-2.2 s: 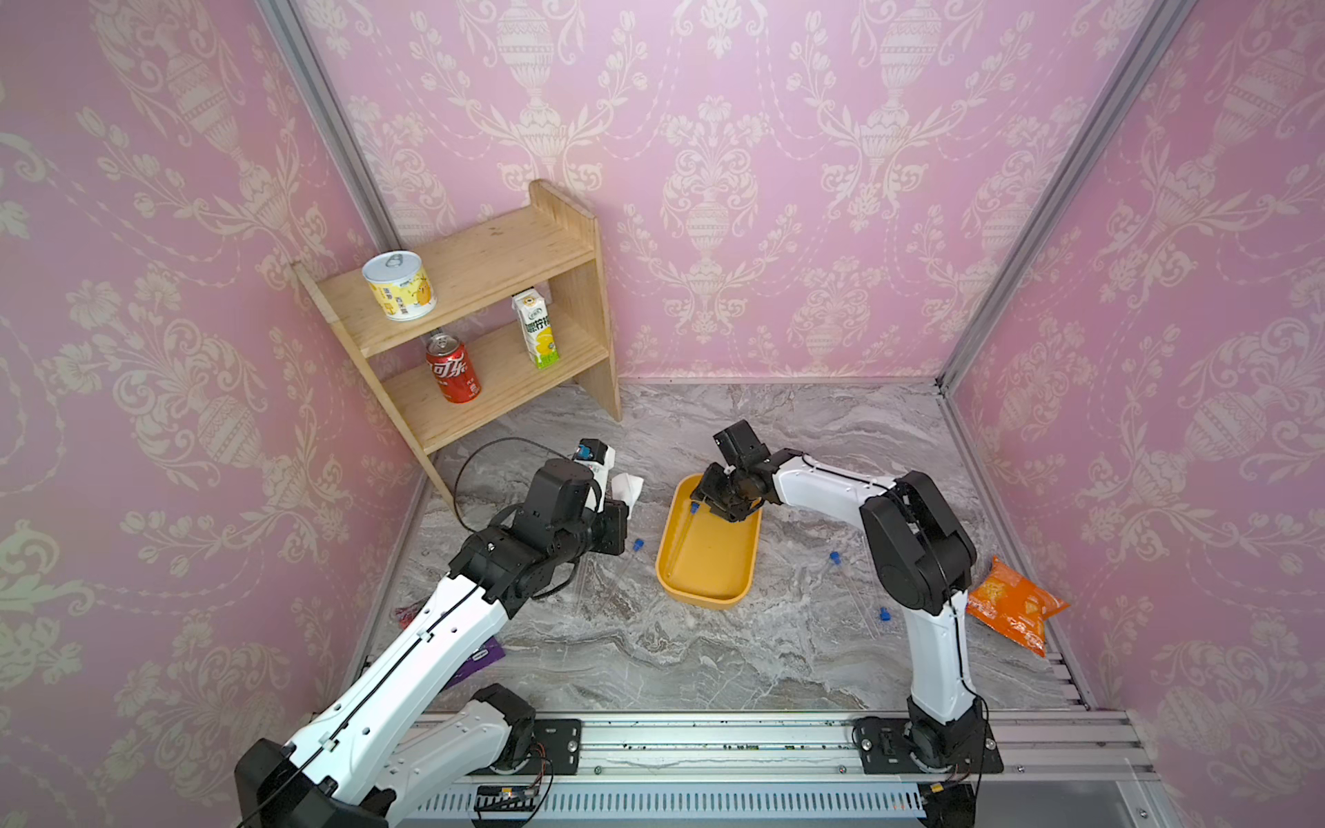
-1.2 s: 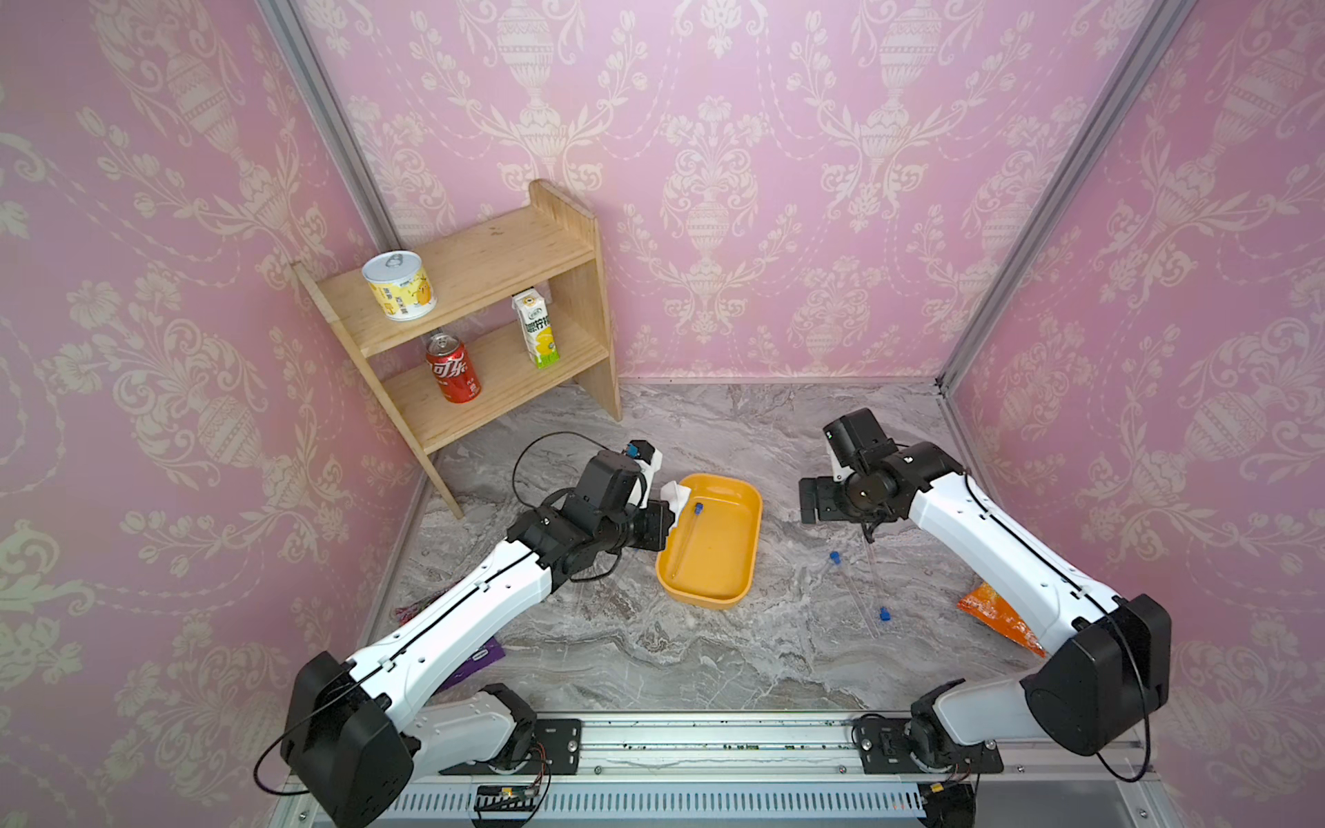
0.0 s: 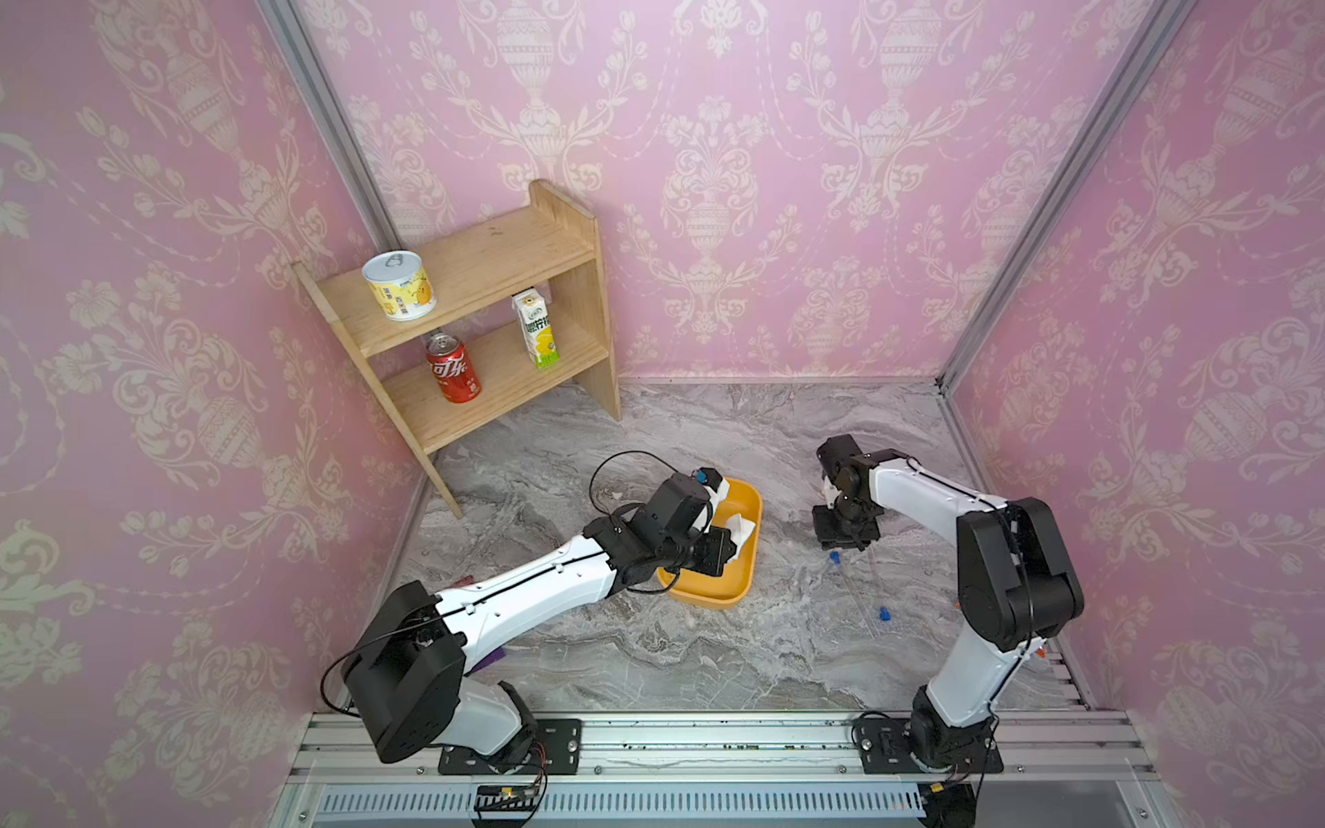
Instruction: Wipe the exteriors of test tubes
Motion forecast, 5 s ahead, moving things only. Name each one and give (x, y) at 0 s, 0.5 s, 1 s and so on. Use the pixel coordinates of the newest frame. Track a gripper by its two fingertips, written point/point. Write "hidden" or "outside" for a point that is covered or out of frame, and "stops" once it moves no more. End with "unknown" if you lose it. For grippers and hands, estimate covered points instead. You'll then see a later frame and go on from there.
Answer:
white wipe: (739, 532) (741, 526) (743, 526) (743, 526) (743, 526) (744, 527) (747, 532) (764, 535) (785, 530) stops
clear test tube with blue cap: (849, 590) (849, 590) (849, 590) (849, 590) (849, 590) (845, 586) (825, 560) (798, 535) stops
robot's left gripper: (731, 550)/(735, 550) (735, 544)/(739, 545) (735, 545)/(738, 546) (735, 545)/(739, 546) (735, 545)/(739, 546) (735, 545)/(739, 546) (736, 551)/(740, 552) (755, 559)/(758, 560) (779, 548)/(782, 549) (790, 534)/(793, 535) (791, 551)/(794, 552)
robot's right gripper: (824, 546)/(842, 545) (826, 557)/(843, 557) (827, 556)/(840, 556) (829, 558)/(842, 558) (832, 559)/(840, 559) (832, 558)/(840, 558) (811, 519)/(818, 519) (786, 493)/(793, 494) (787, 500)/(793, 502) (793, 502)/(799, 505) (799, 494)/(804, 497)

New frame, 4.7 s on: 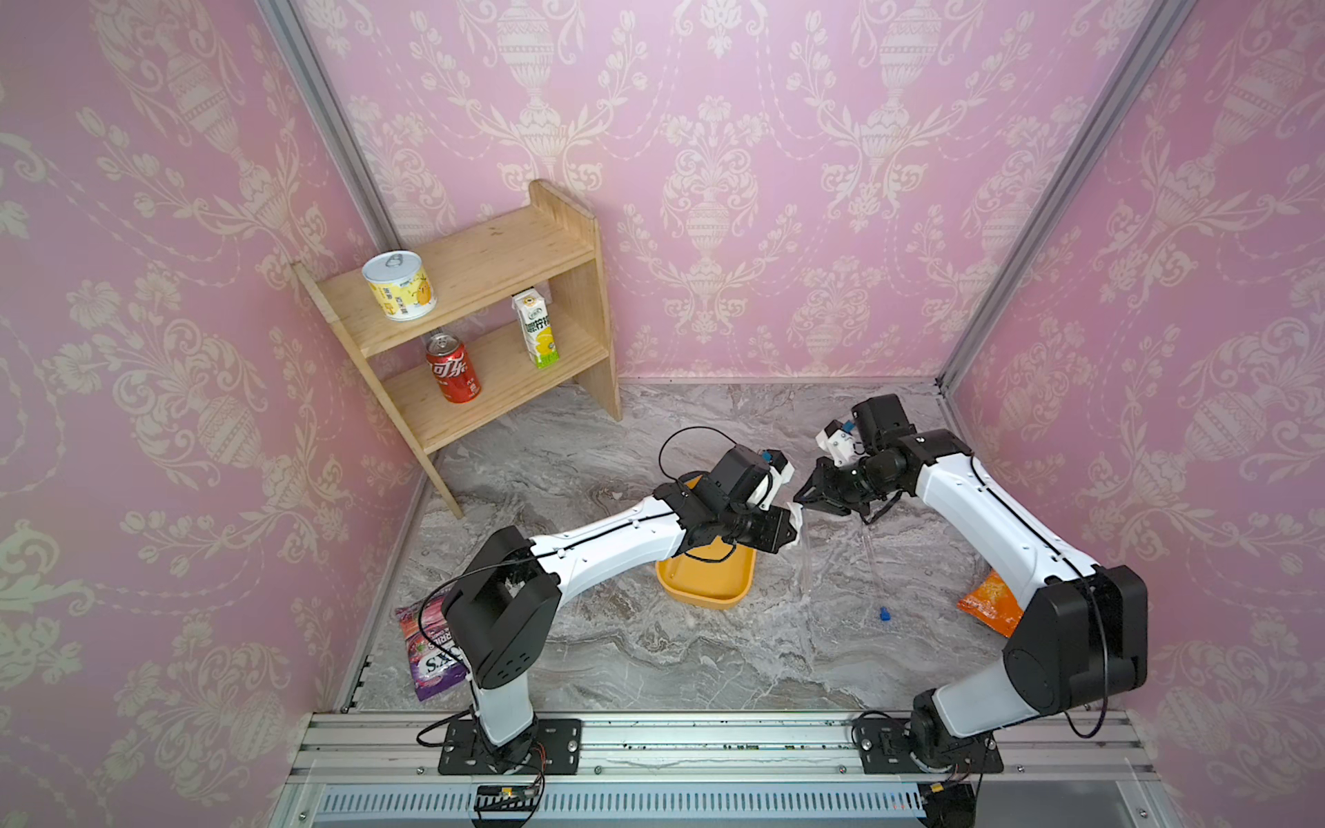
white wipe: (793, 522) (794, 537) (802, 528) (805, 515) (799, 518) (797, 533) (801, 553) (806, 557) (810, 546) (814, 530) (810, 517)
robot's left gripper: (791, 536)/(795, 536) (792, 554)/(796, 555) (798, 547)/(801, 549) (796, 525)/(800, 526) (795, 532)/(799, 535) (793, 547)/(796, 549) (798, 568)/(802, 570) (795, 579)/(799, 581) (804, 562)/(808, 565) (804, 547)/(808, 549) (803, 530)/(807, 532)

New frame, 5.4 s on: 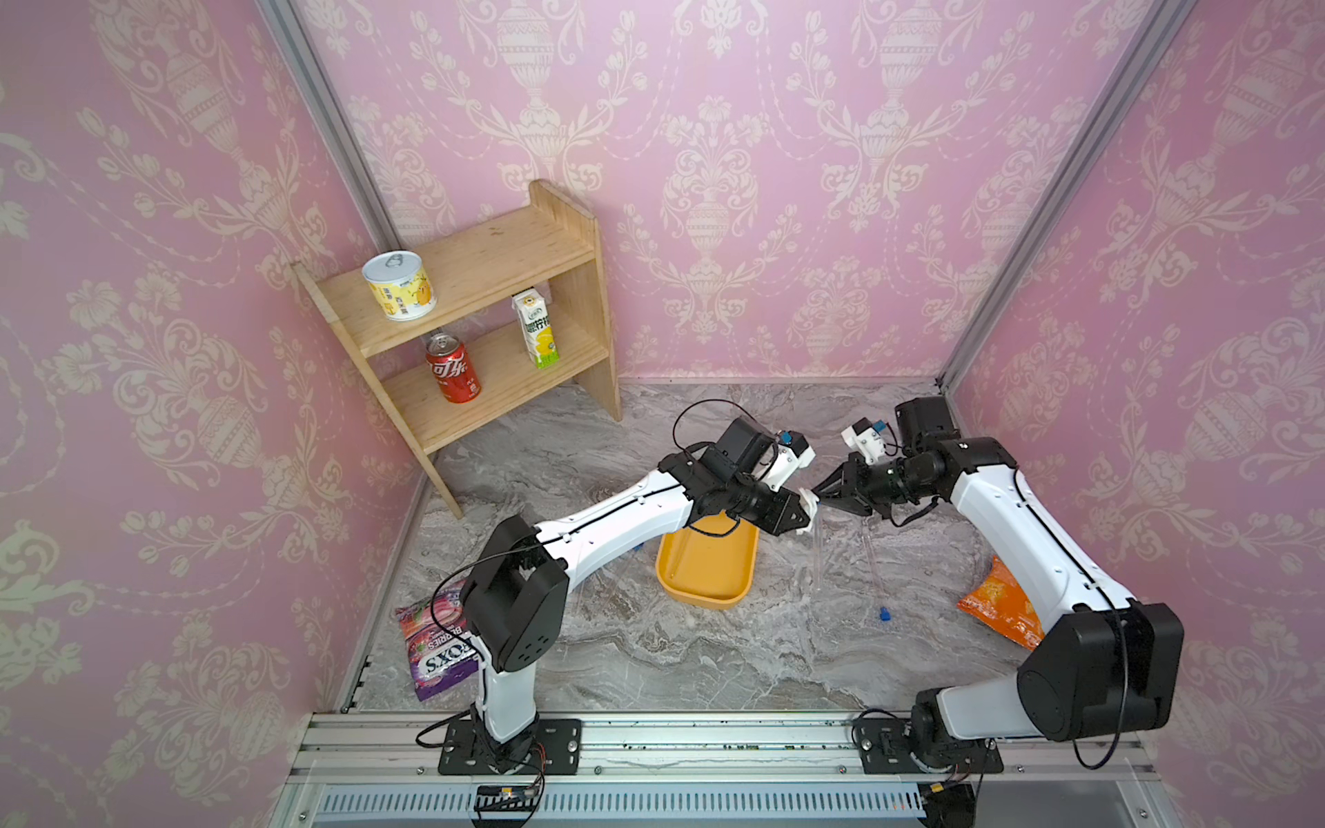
white wipe: (807, 507) (806, 504) (804, 527) (802, 551) (791, 562) (800, 556) (808, 546) (809, 525) (809, 510) (816, 522) (807, 544)
robot's left gripper: (803, 521)/(807, 523) (804, 517)/(808, 519) (805, 540)/(809, 542) (789, 574)/(793, 576) (773, 583)/(777, 585) (777, 582)/(781, 585) (797, 560)/(800, 563) (798, 540)/(802, 542) (809, 521)/(812, 524) (806, 537)/(809, 540) (813, 557)/(817, 560)
robot's right gripper: (812, 495)/(817, 499) (812, 495)/(817, 499) (811, 491)/(816, 495) (813, 478)/(818, 481) (823, 464)/(828, 468) (813, 470)/(818, 474) (813, 480)/(818, 484) (814, 487)/(819, 491) (816, 492)/(820, 496) (815, 488)/(820, 492) (814, 482)/(819, 485)

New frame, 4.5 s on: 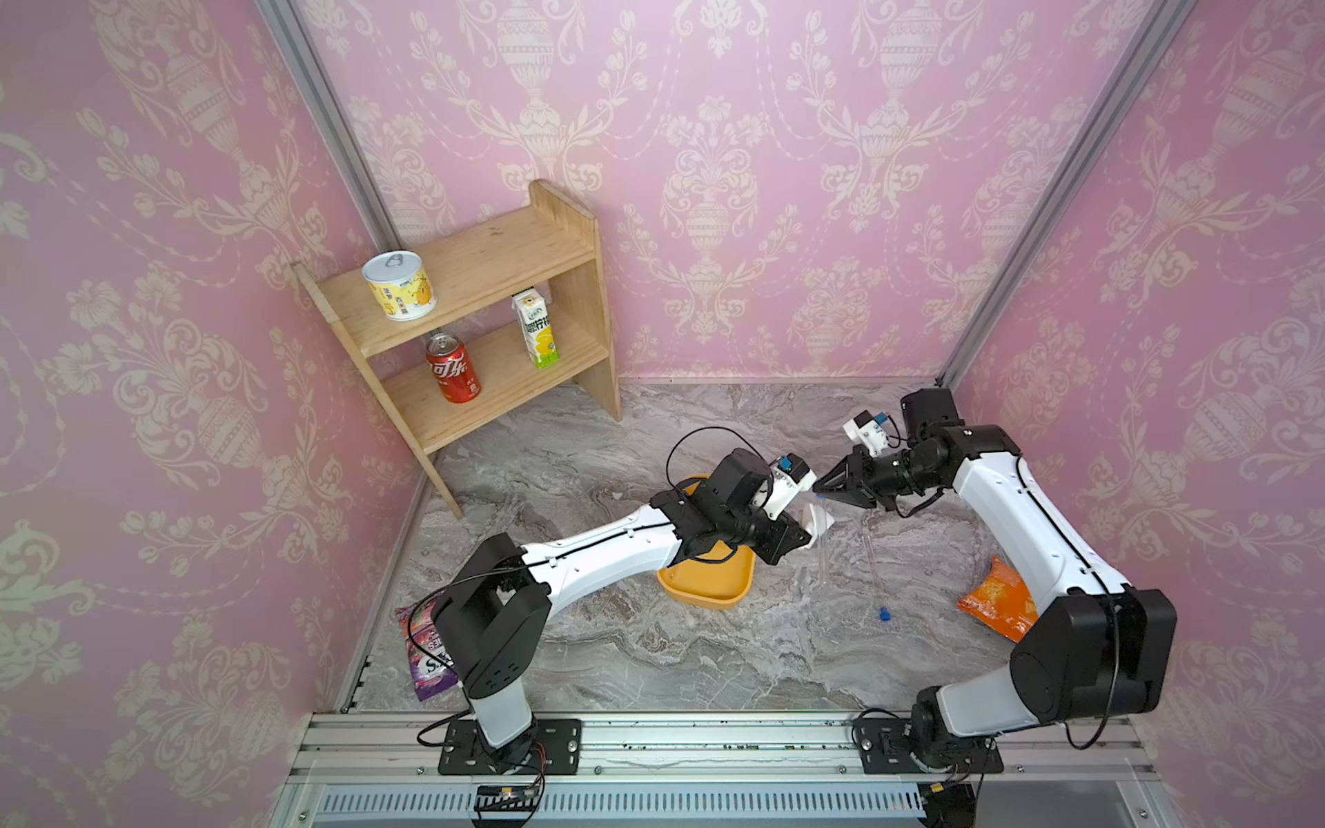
clear test tube with blue cap: (814, 530) (812, 526) (818, 518) (825, 511) (832, 503) (839, 503) (841, 503) (842, 502) (846, 500) stops
robot's left gripper: (806, 537)/(809, 540) (813, 557)/(817, 560) (815, 587)/(819, 590) (818, 556)/(821, 560) (792, 550)/(794, 553) (808, 543)/(810, 546) (818, 541)/(821, 544) (824, 522)/(827, 523) (832, 502)/(834, 503) stops
robot's right gripper: (815, 488)/(820, 492) (814, 482)/(819, 485) (818, 476)/(823, 480) (824, 467)/(829, 471) (829, 474)/(835, 477) (848, 467)/(854, 472) stops

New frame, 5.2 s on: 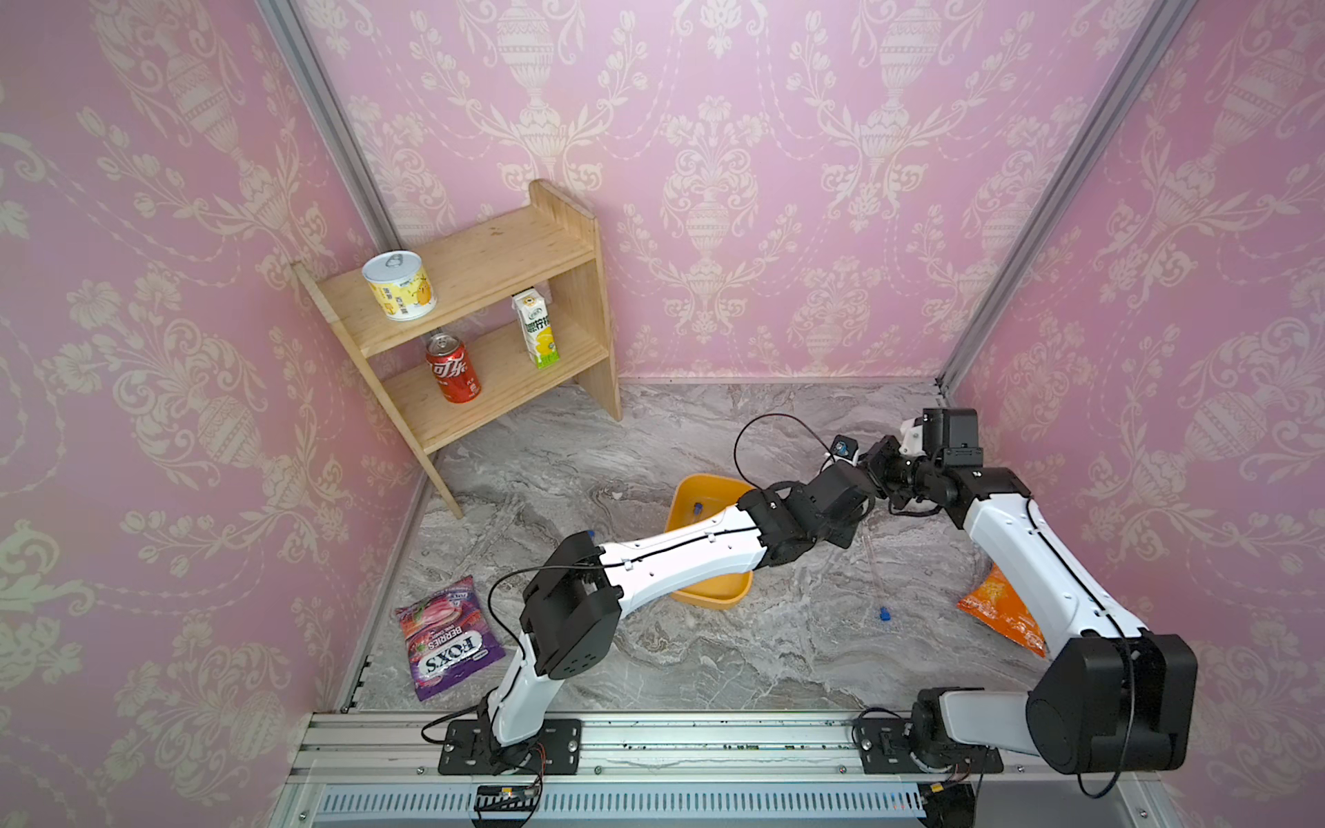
white wipe: hidden hidden hidden hidden (764, 493) (796, 497) (817, 503) (810, 521) (807, 531) (819, 517) (818, 503)
clear test tube with blue cap: (853, 497) (851, 497) (850, 496) (855, 492) (845, 497) (834, 511) stops
robot's left gripper: (836, 501)/(838, 502) (827, 511)/(829, 512) (819, 511)/(821, 512) (789, 522)/(791, 523) (754, 513)/(758, 514) (804, 510)/(807, 511) (814, 517)/(817, 518) (804, 542)/(807, 543) (807, 551)/(809, 552) (822, 536)/(825, 538) (829, 513)/(831, 514)
robot's right gripper: (848, 462)/(852, 468) (851, 461)/(855, 467) (855, 457)/(859, 463) (863, 449)/(866, 455) (847, 454)/(850, 460) (829, 475)/(833, 480) stops

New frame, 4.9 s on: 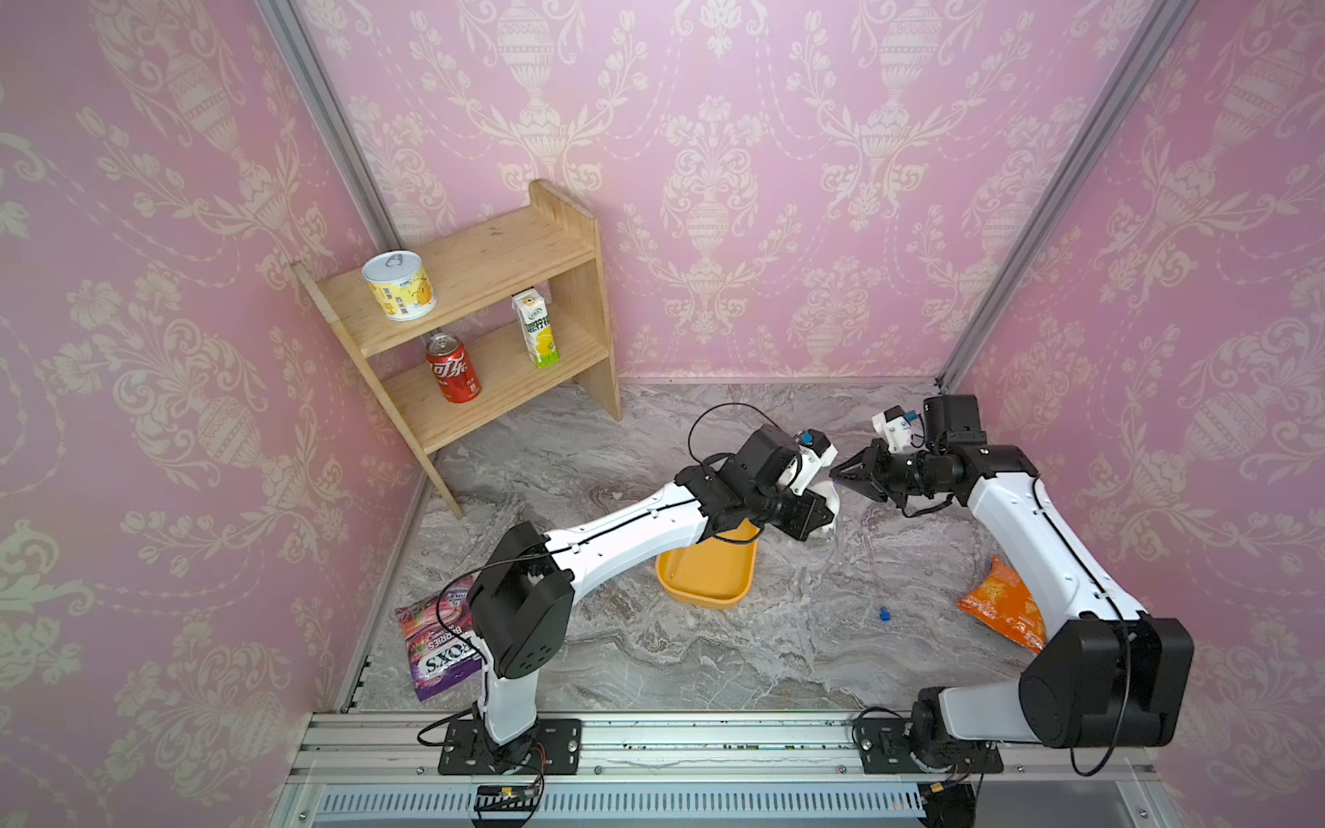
white wipe: (824, 501) (793, 513) (762, 526) (731, 538) (671, 528) (636, 522) (638, 525) (641, 524) (645, 521) (658, 517) (696, 514)
clear test tube with blue cap: (830, 513) (822, 511) (814, 509) (805, 507) (741, 525) (702, 538) stops
robot's left gripper: (829, 518)/(831, 519) (828, 509)/(831, 510) (819, 567)/(821, 568) (730, 557)/(733, 558) (647, 536)/(650, 536) (639, 542)/(642, 542) (641, 547)/(644, 547) (644, 544)/(647, 544) (646, 539)/(650, 539) (658, 537)/(661, 537) (697, 531)/(701, 531)
robot's right gripper: (831, 473)/(836, 478) (832, 476)/(837, 481) (831, 470)/(835, 474) (806, 466)/(811, 470) (725, 476)/(730, 479) (704, 499)/(710, 501) (709, 506)/(715, 508) (702, 502)/(720, 509) (694, 488)/(739, 502) (762, 486)/(812, 492) (827, 525)/(881, 533)

